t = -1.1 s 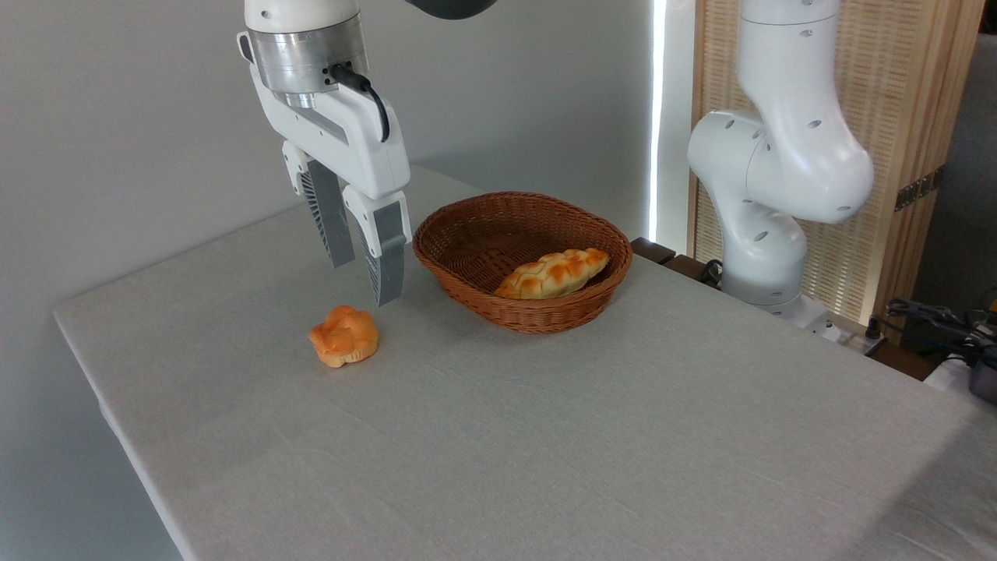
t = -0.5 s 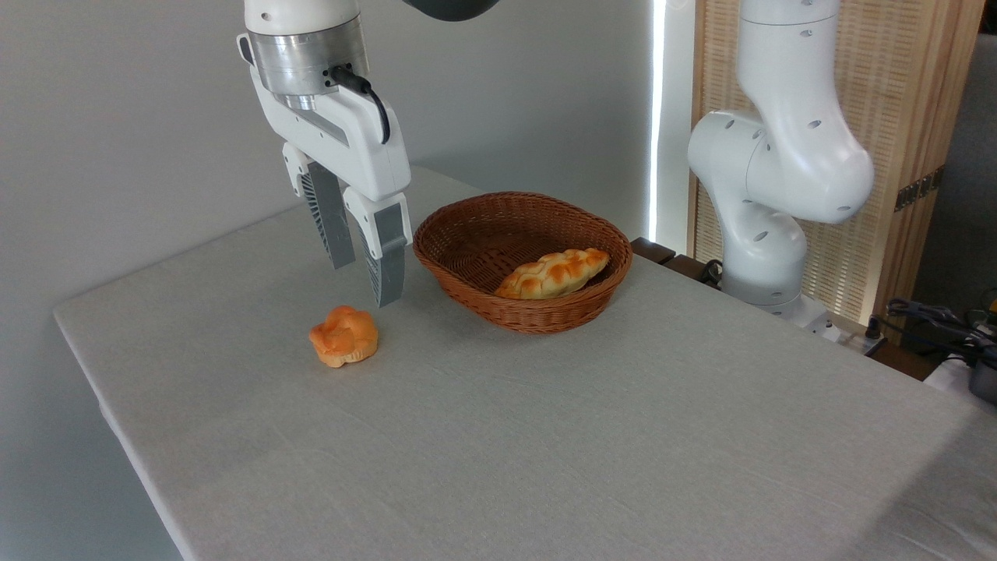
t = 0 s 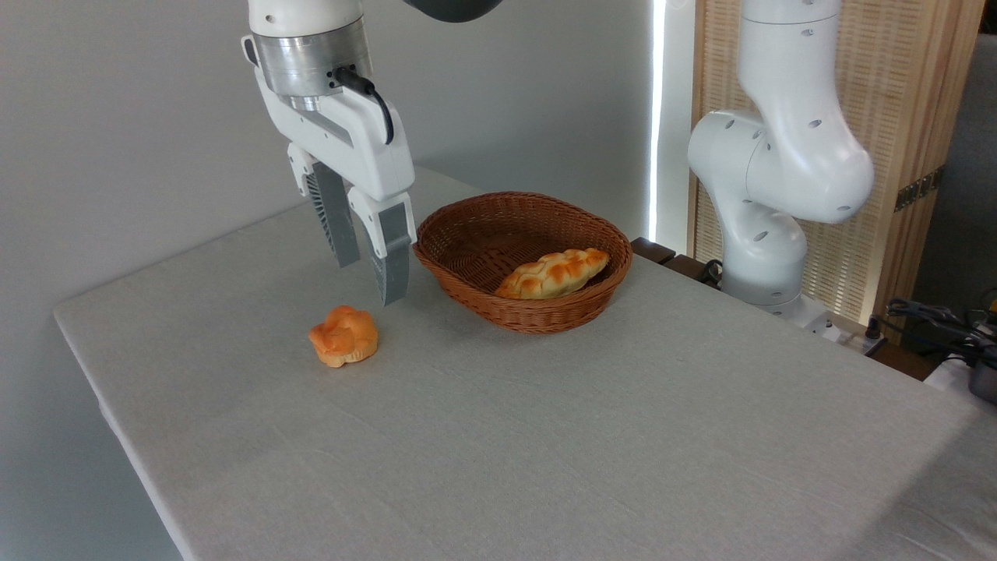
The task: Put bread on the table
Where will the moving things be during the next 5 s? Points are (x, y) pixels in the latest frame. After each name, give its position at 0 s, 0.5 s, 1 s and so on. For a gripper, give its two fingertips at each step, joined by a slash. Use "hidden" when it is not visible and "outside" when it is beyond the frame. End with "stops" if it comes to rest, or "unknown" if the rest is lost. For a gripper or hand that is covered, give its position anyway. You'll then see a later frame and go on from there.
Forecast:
braided bread loaf: (551, 276) (551, 276) (551, 276) (551, 276) (551, 276) (551, 276) (551, 276) (549, 274) (542, 266) (480, 184) (405, 303)
robot gripper: (349, 263)/(394, 301) (398, 211)/(437, 246) (489, 206)/(525, 235) (531, 238)/(565, 266) (533, 262)/(564, 290) (530, 270)/(560, 298) (533, 276)/(557, 298) (532, 275)/(554, 295) (525, 262)/(544, 280) (467, 178)/(486, 196) (395, 294)/(415, 315)

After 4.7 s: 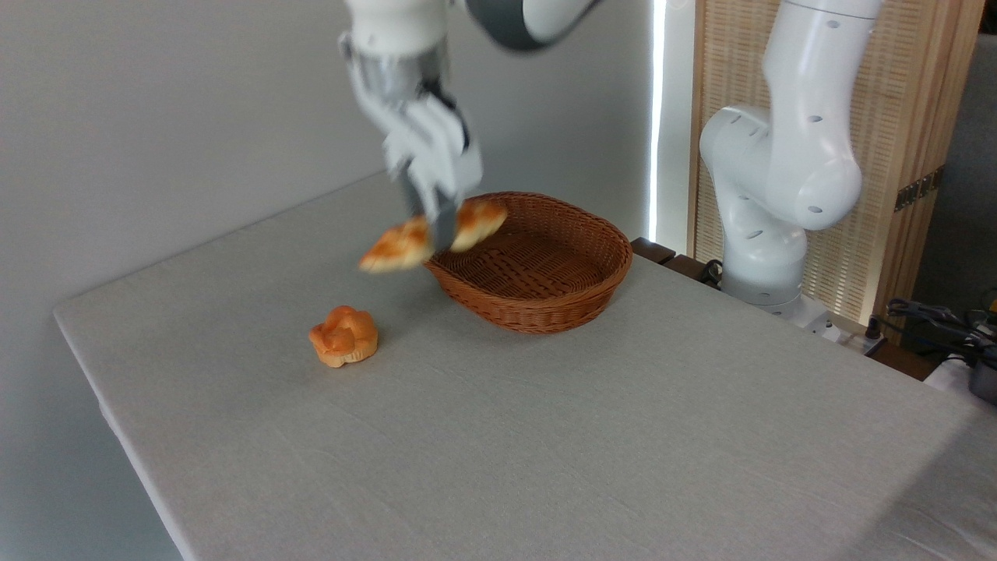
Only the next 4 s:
braided bread loaf: (435, 235) (385, 347) (388, 360) (392, 372) (394, 380) (397, 388) stops
robot gripper: (424, 229)/(442, 249) (375, 337)/(397, 358) (375, 348)/(403, 375) (374, 346)/(407, 378) (364, 293)/(401, 327) (355, 239)/(396, 275) (348, 216)/(393, 253) (347, 236)/(393, 274) (346, 257)/(394, 295)

